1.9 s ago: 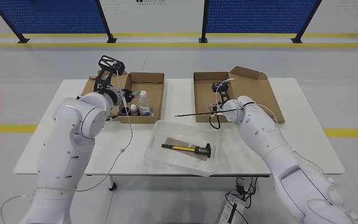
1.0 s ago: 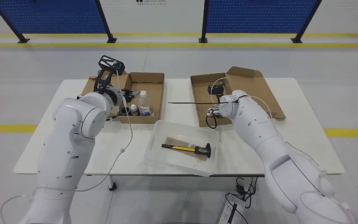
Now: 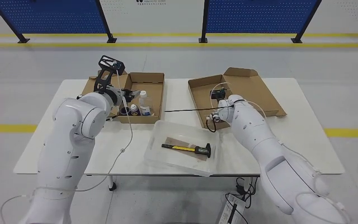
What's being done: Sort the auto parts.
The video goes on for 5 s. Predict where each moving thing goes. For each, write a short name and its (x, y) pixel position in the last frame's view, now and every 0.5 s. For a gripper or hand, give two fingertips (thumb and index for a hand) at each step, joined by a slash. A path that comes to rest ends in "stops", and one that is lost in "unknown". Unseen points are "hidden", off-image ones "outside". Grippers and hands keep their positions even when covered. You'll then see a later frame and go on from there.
robot's left gripper: (109, 81)/(142, 96) (109, 81)/(142, 96) (109, 81)/(142, 96) (109, 81)/(142, 96) (108, 80)/(142, 96) (96, 81)/(129, 102) stops
robot's right gripper: (213, 118)/(221, 117) (208, 116)/(221, 116) (199, 109)/(225, 109) (197, 101)/(225, 96) (195, 119)/(222, 106) (187, 148)/(203, 121) (187, 160)/(199, 130) (185, 159)/(198, 129) (188, 159)/(201, 131) (191, 164)/(203, 137) (193, 161)/(200, 144)

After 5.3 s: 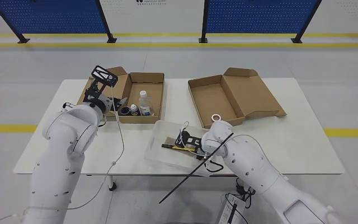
black and yellow caliper: (189, 149) (189, 149) (189, 149) (188, 149) (186, 149) (183, 147) (179, 145) (171, 138) (173, 132) (172, 129) (173, 128)
robot's right gripper: (195, 161)/(202, 143) (196, 159)/(202, 142) (192, 158)/(196, 145) (192, 157)/(196, 144) (193, 157)/(196, 147) (191, 154)/(193, 147) (183, 150)/(186, 144) (179, 147)/(181, 141) (183, 143)/(183, 137) stops

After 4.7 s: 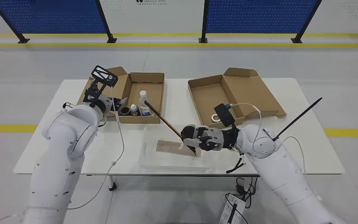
black and yellow caliper: (172, 128) (173, 128) (173, 128) (177, 118) (204, 99) (225, 96) (225, 98) (222, 101) (219, 108) stops
white VR controller: hidden hidden hidden hidden hidden hidden (354, 106) (348, 110) (347, 110) hidden hidden
human hand: outside outside outside outside outside outside (351, 107)/(351, 116) (340, 106)/(341, 116) (339, 106)/(341, 116) outside outside
robot's right gripper: (183, 143)/(181, 135) (185, 142)/(183, 135) (184, 143)/(183, 136) (187, 130)/(188, 124) (208, 109)/(213, 105) (228, 104)/(234, 101) (226, 105)/(232, 102) (225, 107)/(230, 104) (222, 108)/(232, 103) (215, 92)/(228, 85) (213, 90)/(228, 82)

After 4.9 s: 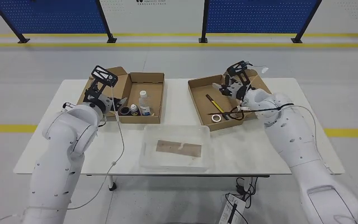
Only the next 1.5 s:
robot's right gripper: (211, 87)/(225, 80) (228, 101)/(247, 93) (238, 111)/(260, 100) (238, 113)/(262, 101)

